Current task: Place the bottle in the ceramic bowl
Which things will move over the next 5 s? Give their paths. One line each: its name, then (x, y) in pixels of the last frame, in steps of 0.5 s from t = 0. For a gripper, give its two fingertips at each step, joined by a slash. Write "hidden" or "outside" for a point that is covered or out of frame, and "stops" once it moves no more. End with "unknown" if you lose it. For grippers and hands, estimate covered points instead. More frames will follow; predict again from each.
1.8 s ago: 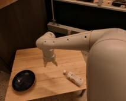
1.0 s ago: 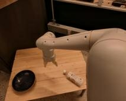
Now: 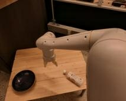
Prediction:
robot's right gripper: (44, 66)/(57, 65) (44, 66)/(57, 65) (44, 66)/(57, 65) (45, 66)/(57, 62) (52, 65)/(60, 57) (53, 65)/(60, 57) (57, 71)/(65, 62) (61, 73)/(68, 64) (63, 72)/(70, 63) (65, 74)/(71, 66) (65, 75)/(72, 67)

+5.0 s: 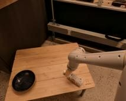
robot's right gripper: (65, 75)/(72, 67) (66, 75)/(72, 67) (68, 76)/(72, 67) (67, 76)/(70, 67) (66, 80)/(69, 70) (68, 81)/(72, 71) (70, 80)/(74, 70) (70, 79)/(73, 69) (69, 80)/(72, 70) (69, 77)/(71, 73) (69, 75)/(70, 75)

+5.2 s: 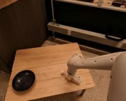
plastic bottle with white cap: (72, 78) (61, 72) (48, 68) (42, 67) (39, 67) (33, 67) (21, 68) (11, 76) (14, 76) (18, 80) (21, 82)
robot's right gripper: (68, 75)/(68, 74) (58, 70)/(58, 69) (43, 67)/(43, 66) (40, 66)/(40, 65) (39, 66)/(40, 66) (31, 66)/(31, 65) (24, 65)/(24, 65) (6, 76)/(6, 74) (9, 81)/(9, 72) (13, 81)/(13, 70) (13, 81)/(13, 70)

